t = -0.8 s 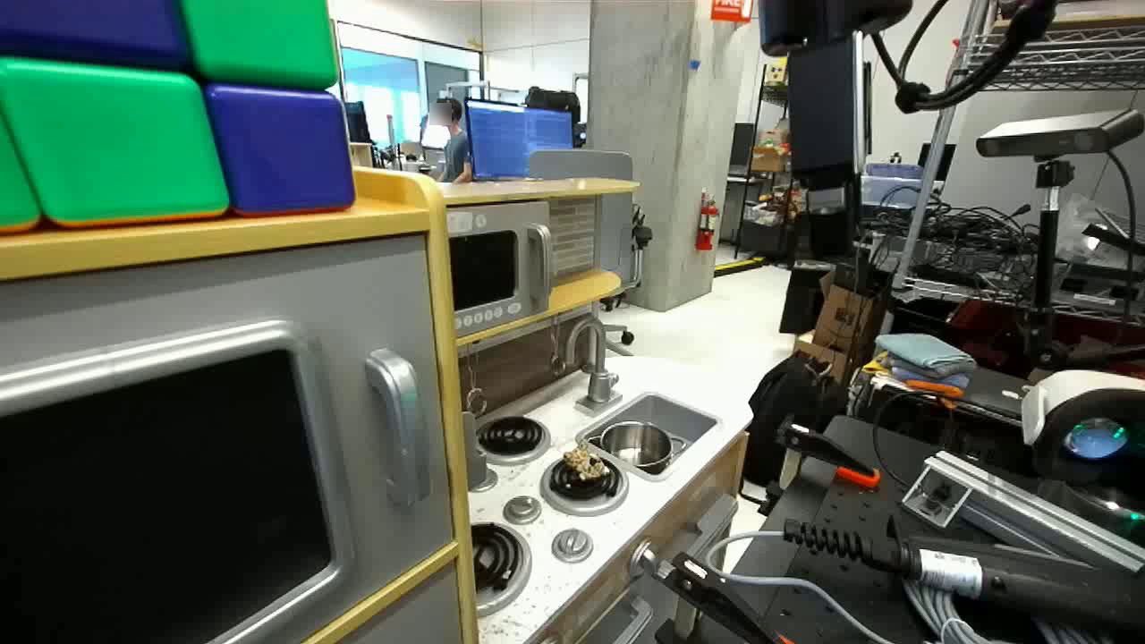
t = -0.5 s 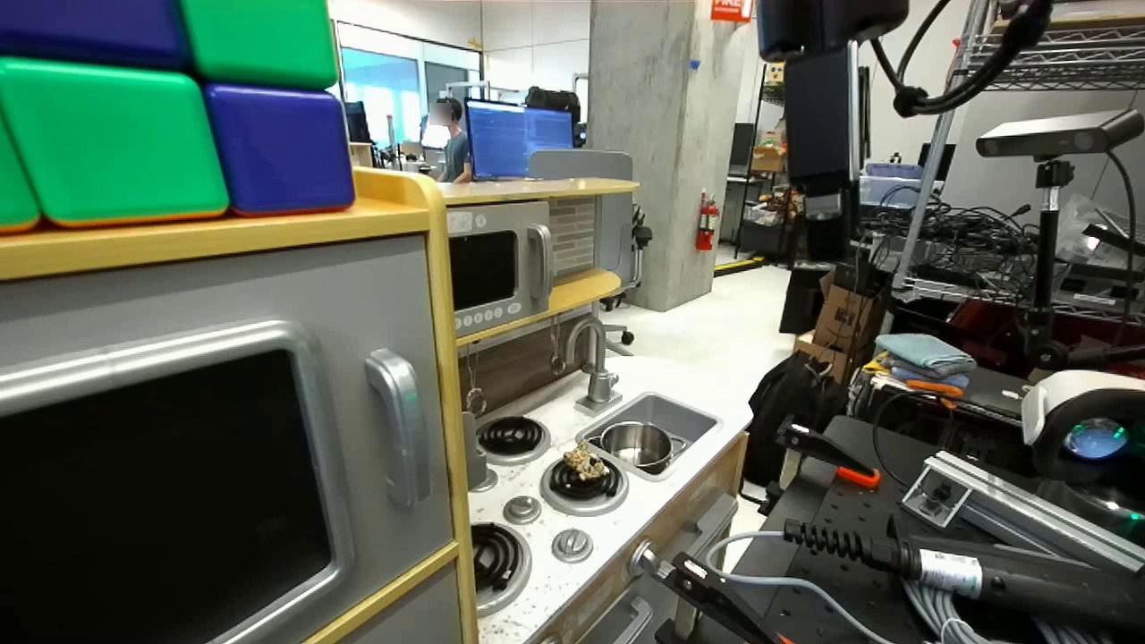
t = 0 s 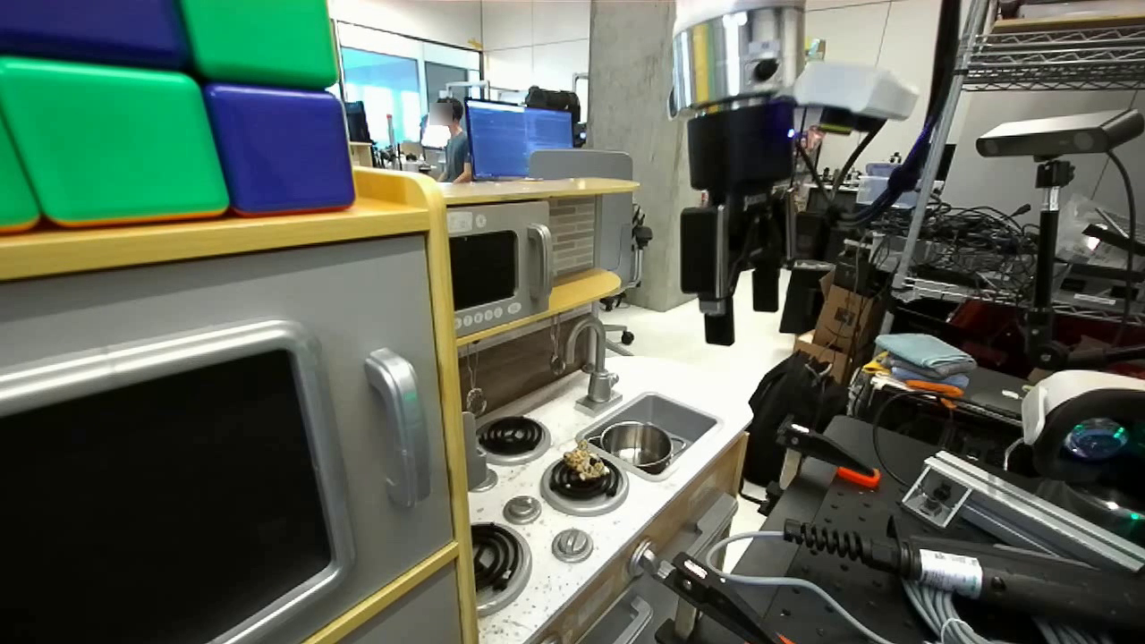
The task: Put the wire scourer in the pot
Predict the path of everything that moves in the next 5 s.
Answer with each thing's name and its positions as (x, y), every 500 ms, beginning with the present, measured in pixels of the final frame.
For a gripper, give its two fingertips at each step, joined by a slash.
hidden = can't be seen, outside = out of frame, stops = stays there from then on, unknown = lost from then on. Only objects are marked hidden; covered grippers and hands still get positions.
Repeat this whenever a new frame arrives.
speckled gold wire scourer: (583, 463) (583, 463) (583, 463) (583, 463) (583, 463) (583, 463) (583, 463) (583, 463) (594, 451) (621, 437) (643, 442)
gripper: (769, 307)/(729, 338) (668, 341)/(617, 367) (611, 368)/(557, 392) (605, 402)/(552, 430) (604, 405)/(551, 433) (624, 410)/(574, 434) (635, 434)/(586, 459) (611, 449)/(567, 470) (591, 456)/(575, 465) (626, 426)/(618, 429) (644, 439)/(636, 442)

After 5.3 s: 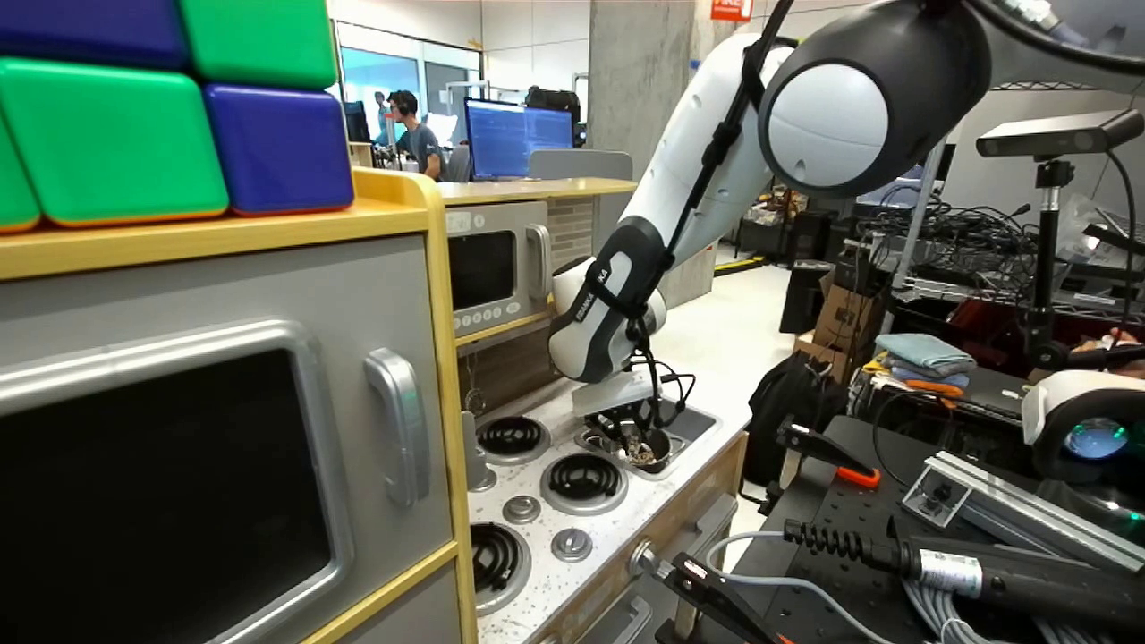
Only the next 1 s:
gripper: (649, 445)/(631, 451) (660, 414)/(617, 426) (647, 358)/(599, 357)

